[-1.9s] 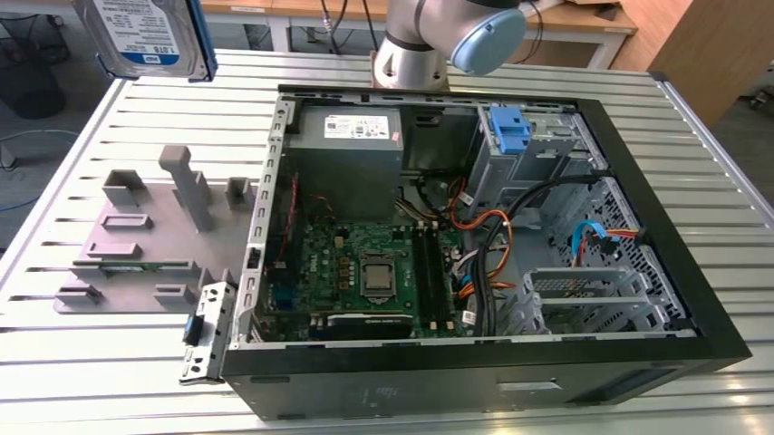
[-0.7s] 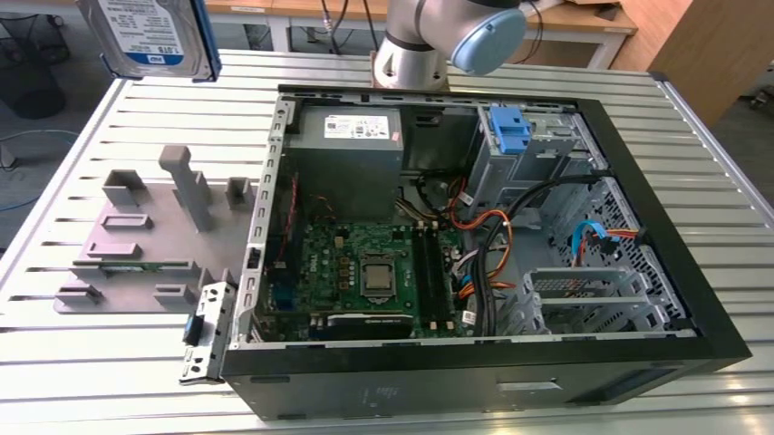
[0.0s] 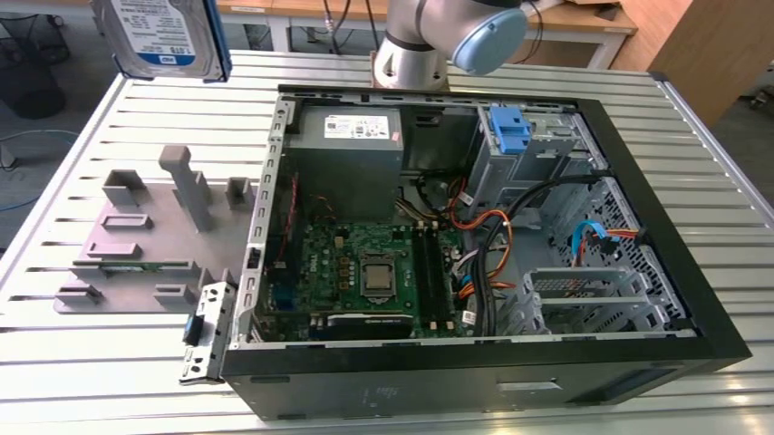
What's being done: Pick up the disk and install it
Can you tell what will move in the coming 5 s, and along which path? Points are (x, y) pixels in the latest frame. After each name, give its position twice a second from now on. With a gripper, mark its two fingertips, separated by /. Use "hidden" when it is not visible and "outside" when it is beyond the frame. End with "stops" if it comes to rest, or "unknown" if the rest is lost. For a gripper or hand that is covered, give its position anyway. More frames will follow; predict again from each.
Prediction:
hard disk in blue caddy: (151, 17) (161, 17) (171, 17) (181, 17) (189, 18) (197, 18) (203, 18) (208, 18) (211, 18) stops

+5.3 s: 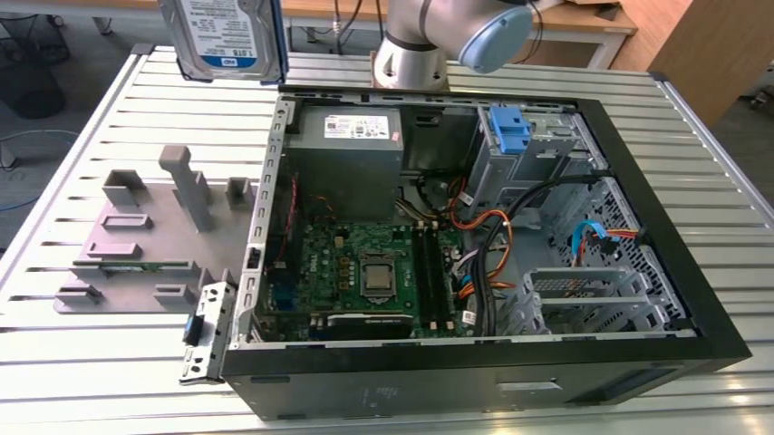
hard disk in blue caddy: (219, 18) (227, 18) (236, 18) (243, 18) (249, 18) (256, 18) (263, 18) (270, 18) (277, 18) (283, 18) (291, 18)

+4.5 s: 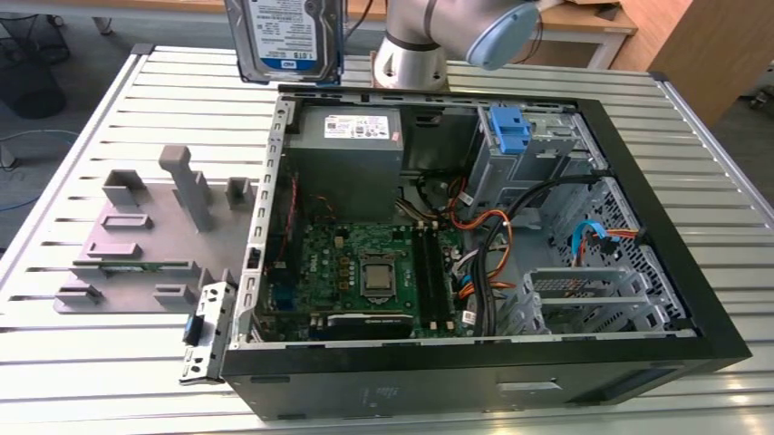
hard disk in blue caddy: (283, 18) (291, 18) (297, 19) (304, 19) (311, 19) (318, 19) (325, 19) (331, 19) (336, 19) (341, 20) (347, 21)

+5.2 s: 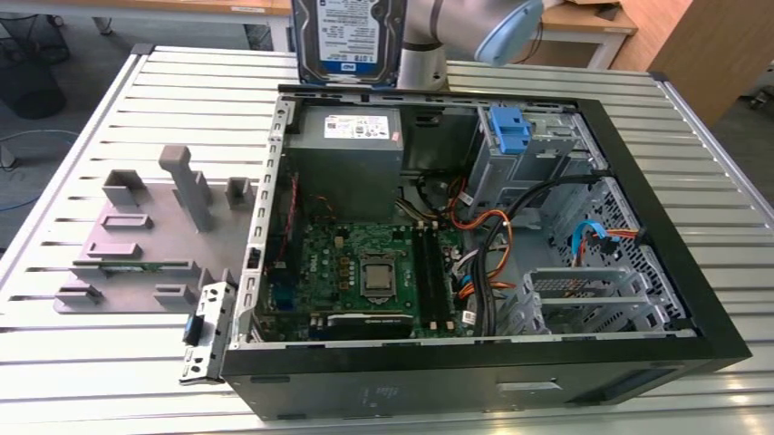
hard disk in blue caddy: (350, 21) (356, 21) (363, 21) (369, 22) (373, 22) (377, 22) (379, 23) (385, 25) (388, 27) (391, 29) (391, 33)

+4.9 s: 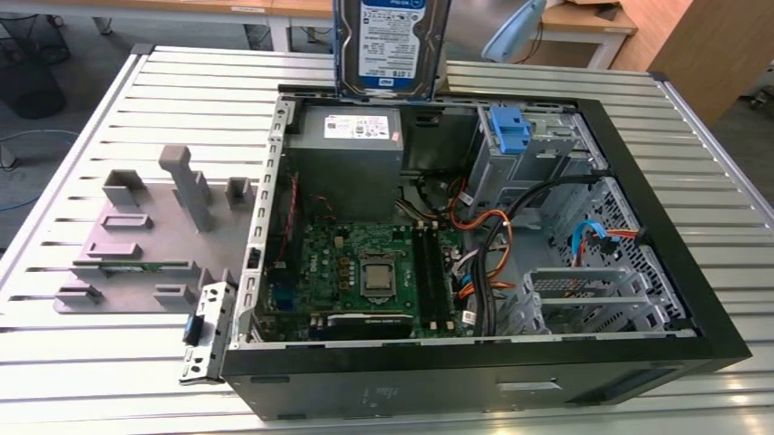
hard disk in blue caddy: (391, 33) (391, 37) (392, 42) (393, 48) (394, 54) (394, 60) (395, 66) (395, 72) (396, 78) (397, 82) (397, 86)
gripper: outside outside outside outside/(399, 7) (399, 1)/(400, 15) (399, 7)/(401, 23) (400, 14)/(402, 30) (401, 20)/(402, 37) (402, 26)/(403, 43) (403, 32)/(404, 50) (403, 38)/(405, 56)

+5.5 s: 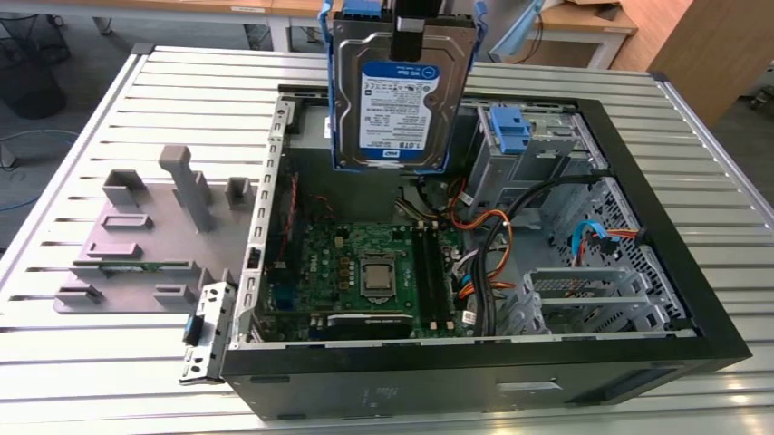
hard disk in blue caddy: (398, 91) (399, 97) (399, 103) (400, 109) (400, 115) (401, 123) (402, 130) (404, 136) (406, 142) (415, 145) (428, 146)
gripper: (403, 39)/(405, 57) (404, 42)/(405, 60) (404, 47)/(406, 66) (405, 54)/(407, 74) (406, 62)/(408, 83) (407, 70)/(409, 91) (408, 78)/(410, 100) (409, 85)/(411, 109) (411, 91)/(413, 115) (419, 93)/(422, 117) (432, 94)/(435, 118)

